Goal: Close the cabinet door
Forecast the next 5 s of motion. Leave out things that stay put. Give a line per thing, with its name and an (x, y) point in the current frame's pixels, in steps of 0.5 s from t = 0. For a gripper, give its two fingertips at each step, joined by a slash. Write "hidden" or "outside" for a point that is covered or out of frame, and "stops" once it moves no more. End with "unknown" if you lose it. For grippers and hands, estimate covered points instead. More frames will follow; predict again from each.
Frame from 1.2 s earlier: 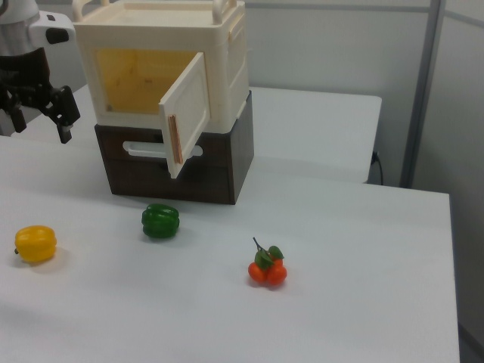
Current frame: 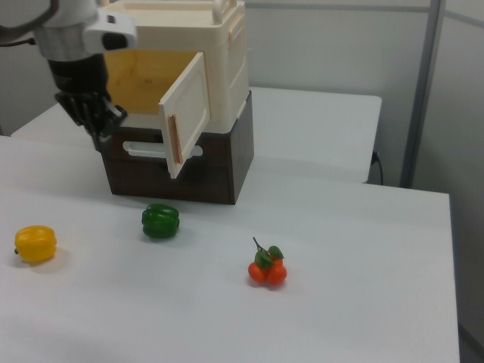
cream cabinet door with orange handle: (185, 113) (185, 113) (185, 113) (178, 111) (164, 105) (158, 97) (152, 89) (152, 84) stops
gripper: (105, 150)/(103, 149) (167, 142)/(166, 142) (207, 134)/(207, 134) (192, 134)/(192, 134) (155, 120)/(155, 119) (136, 103)/(136, 102) (143, 92)/(142, 92) (145, 81)/(145, 81) (147, 78)/(147, 78) (131, 113)/(126, 110) (97, 154)/(65, 140)

